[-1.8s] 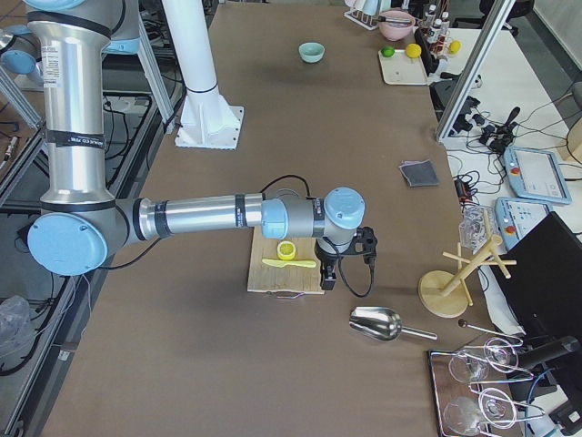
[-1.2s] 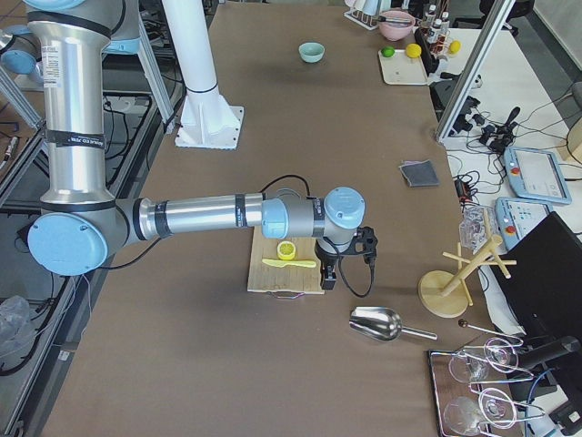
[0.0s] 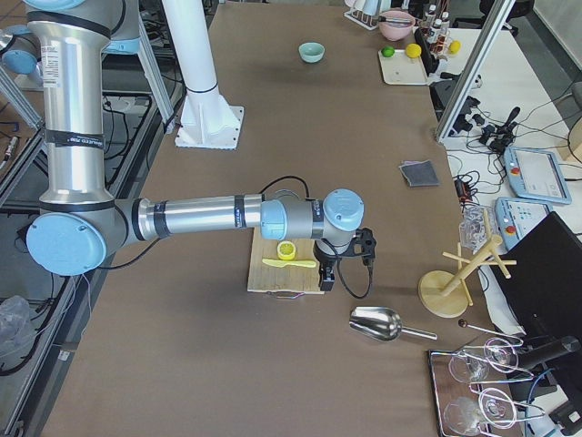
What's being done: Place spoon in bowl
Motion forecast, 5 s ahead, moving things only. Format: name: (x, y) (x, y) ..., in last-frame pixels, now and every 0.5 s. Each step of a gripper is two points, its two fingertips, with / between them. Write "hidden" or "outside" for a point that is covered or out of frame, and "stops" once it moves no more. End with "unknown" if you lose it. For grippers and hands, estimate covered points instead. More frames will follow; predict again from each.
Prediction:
robot's left gripper: outside outside outside outside outside outside/(336, 5) (333, 23)/(331, 28) (325, 35)/(323, 40) (320, 40)/(318, 45) (313, 42)/(311, 46) (312, 45)/(312, 45)
robot's right gripper: (321, 255)/(322, 285) (320, 255)/(321, 285) (320, 254)/(321, 285) (322, 250)/(324, 280) (331, 236)/(336, 265) (334, 218)/(340, 246) (335, 213)/(342, 240) (336, 204)/(342, 230) (336, 199)/(342, 225) stops

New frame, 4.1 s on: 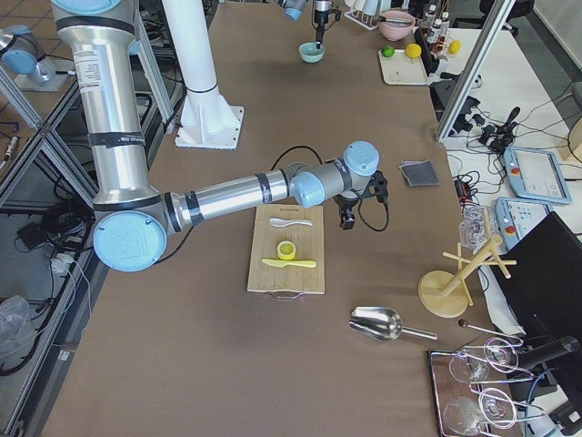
light green bowl: (311, 52) (315, 52) (318, 52) (325, 55) (341, 67) (341, 90) (333, 113) (332, 118) stops
robot's left gripper: (318, 40)/(316, 46) (313, 43)/(311, 46) (313, 45)/(313, 45) (324, 46)/(324, 46) (341, 56)/(341, 56) (335, 85)/(335, 85) (327, 107)/(328, 107) (325, 112)/(326, 112) (324, 106)/(326, 111) (328, 94)/(330, 103) (332, 90)/(333, 99)
robot's right gripper: (336, 199)/(342, 225) (336, 198)/(342, 224) (336, 196)/(342, 222) (329, 184)/(334, 208) (325, 192)/(328, 215) (317, 204)/(318, 228) (312, 208)/(313, 232) (307, 208)/(307, 230) (305, 207)/(304, 229) (302, 208)/(302, 230) (298, 212)/(299, 232)

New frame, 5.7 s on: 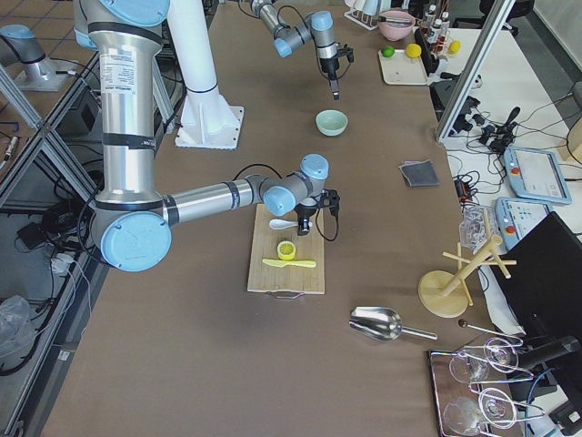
white spoon: (288, 222) (288, 222) (288, 222) (288, 222) (288, 222) (288, 222) (288, 221) (295, 199) (301, 177) (311, 157) (321, 136)
robot's left gripper: (333, 89)/(335, 98) (333, 89)/(335, 98) (333, 89)/(334, 98) (333, 89)/(335, 98) (333, 89)/(334, 98) (333, 89)/(334, 98) (333, 89)/(335, 98) (336, 80)/(337, 89) (353, 49)/(352, 59) (363, 19)/(363, 29) (353, 5)/(353, 14)
robot's right gripper: (299, 222)/(300, 235) (299, 221)/(300, 226) (299, 221)/(299, 225) (299, 216)/(300, 226) (299, 215)/(299, 228) (298, 216)/(298, 228) (298, 219)/(298, 224) (301, 206)/(301, 210) (310, 176)/(310, 180) (322, 148)/(323, 151) (331, 126)/(332, 129)

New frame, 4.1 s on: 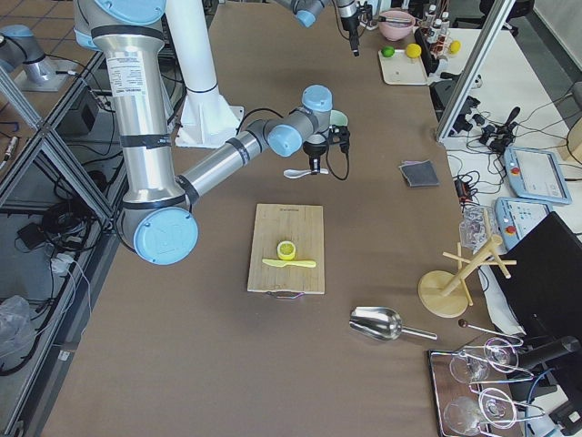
white spoon: (303, 173) (313, 153) (323, 132) (333, 112) (340, 108) (340, 112) (338, 118) (337, 122) hidden hidden hidden
robot's left gripper: (356, 42)/(355, 53) (363, 15)/(363, 25) (351, 2)/(350, 12) outside/(341, 6) outside/(339, 8) outside/(340, 8) outside/(340, 8) outside/(340, 8) outside/(340, 3) outside outside
robot's right gripper: (313, 170)/(313, 174) (324, 142)/(325, 145) (333, 123)/(333, 126) (340, 109)/(341, 112) (348, 104)/(349, 107) (344, 110)/(345, 112) (344, 112)/(345, 116) (344, 98)/(347, 113) (355, 108)/(359, 125) (366, 149)/(373, 170) (358, 213)/(366, 239)

